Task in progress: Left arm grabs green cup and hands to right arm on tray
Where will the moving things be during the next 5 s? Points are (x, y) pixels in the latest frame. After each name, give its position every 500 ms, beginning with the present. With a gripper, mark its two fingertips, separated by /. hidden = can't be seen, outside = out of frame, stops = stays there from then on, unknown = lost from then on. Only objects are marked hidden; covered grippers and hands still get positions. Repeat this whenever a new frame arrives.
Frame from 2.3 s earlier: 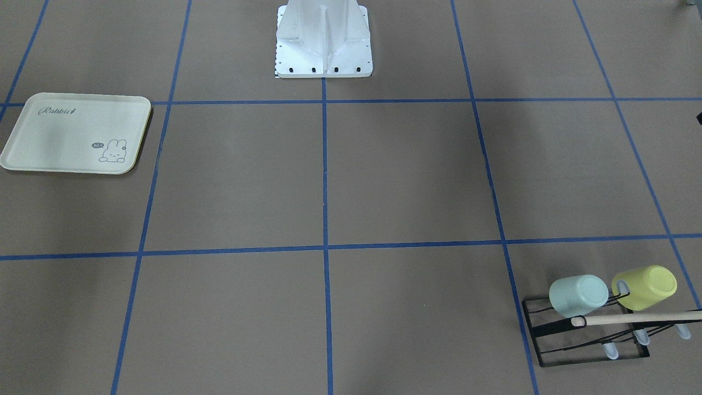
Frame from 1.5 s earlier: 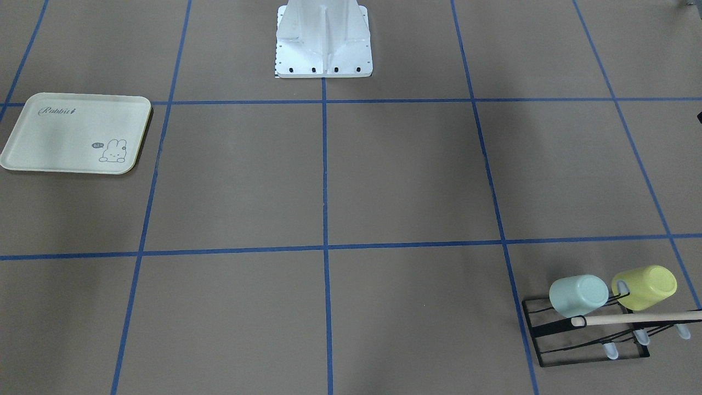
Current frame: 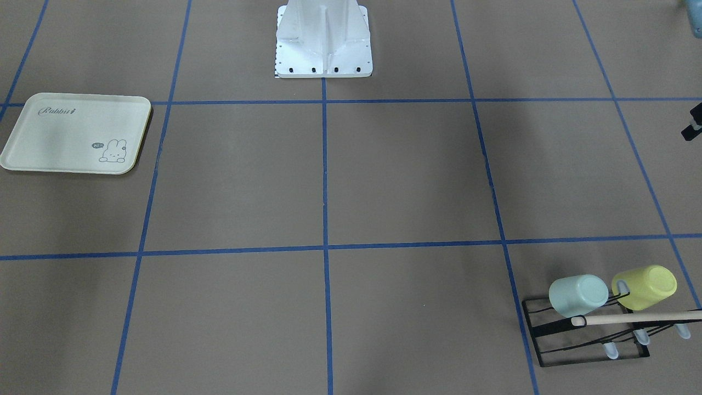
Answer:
pale green cup: (578, 295) (578, 295) (578, 295) (578, 295) (578, 295) (578, 295) (578, 295) (578, 295) (579, 295) (594, 288) (599, 278)
robot's left gripper: outside/(687, 137) (667, 174)/(623, 176) (617, 201)/(572, 204) (607, 243)/(563, 240) (612, 268)/(564, 265) (612, 281)/(563, 280) (611, 288)/(563, 288) (606, 288)/(559, 288) (603, 288)/(559, 288) (607, 290)/(574, 290) (635, 265)/(598, 267)
robot's right gripper: outside outside (10, 147)/outside (18, 147)/outside (26, 147)/outside (30, 146)/outside stops

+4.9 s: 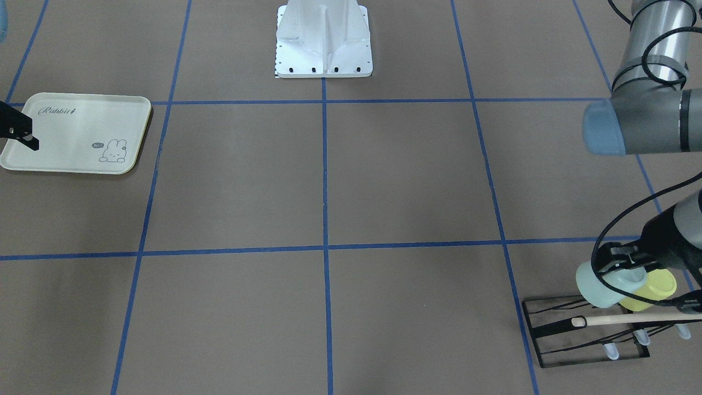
pale green cup: (608, 282) (537, 247) (466, 213) (398, 179) (334, 145) (327, 99) (328, 50) (316, 41) (302, 32) (281, 17) (269, 10)
robot's left gripper: (634, 272)/(597, 274) (624, 212)/(586, 214) (513, 187)/(478, 190) (400, 166)/(371, 168) (348, 125)/(324, 124) (343, 75)/(327, 71) (347, 43)/(336, 36) (338, 41)/(327, 35) (321, 22)/(310, 14) (296, 2)/outside outside
robot's right gripper: (36, 147)/outside (37, 150)/outside (83, 167)/(36, 182) (163, 165)/(125, 178) (217, 135)/(198, 151) (245, 85)/(245, 109) (249, 40)/(264, 66) (246, 22)/(267, 49) (253, 18)/(273, 44) (259, 17)/(278, 42) (265, 17)/(280, 38)

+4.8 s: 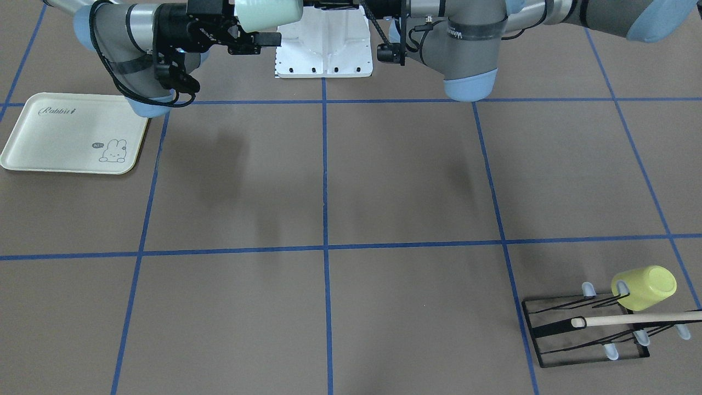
pale green cup: (269, 9) (270, 12) (272, 16) (250, 49) (224, 90) (179, 128) (132, 165) (97, 176) (79, 147) (62, 123) (63, 119)
robot's left gripper: outside (288, 1)/outside (297, 3)/outside (327, 23)/(313, 6) (398, 84)/(377, 70) (490, 141)/(469, 128) (569, 199)/(541, 195) (641, 218)/(602, 215) (661, 196)/(617, 195) (667, 177)/(620, 176) (665, 168)/(618, 167)
robot's right gripper: (263, 18)/(280, 40) (268, 19)/(278, 33) (273, 26)/(273, 26) (262, 29)/(263, 30) (222, 93)/(222, 94) (192, 150)/(191, 151) (123, 181)/(122, 181) (75, 185)/(74, 185) (52, 135)/(51, 135) (44, 125)/(43, 125) (47, 122)/(46, 122)

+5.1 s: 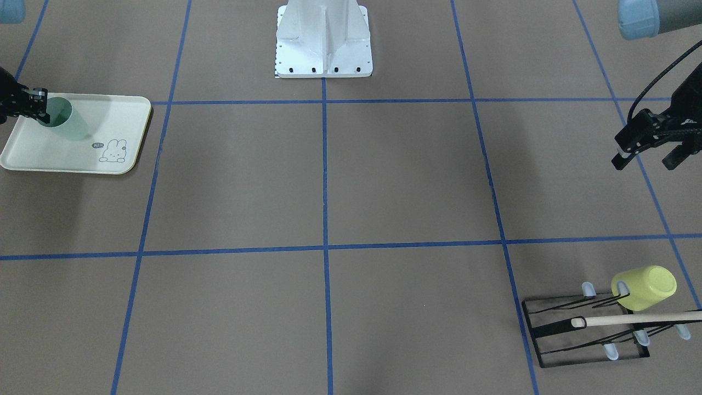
robot's left gripper: (665, 167)/(618, 167) (664, 165)/(617, 164) (666, 160)/(619, 159) (676, 141)/(629, 136) outside/(658, 129) outside/(683, 134) outside/(684, 133) outside/(684, 134) outside/(672, 130) outside/(678, 132) outside/(687, 134)
robot's right gripper: (48, 121)/(46, 122) (51, 120)/(49, 121) (60, 115)/(26, 121) outside outside outside outside outside outside outside outside

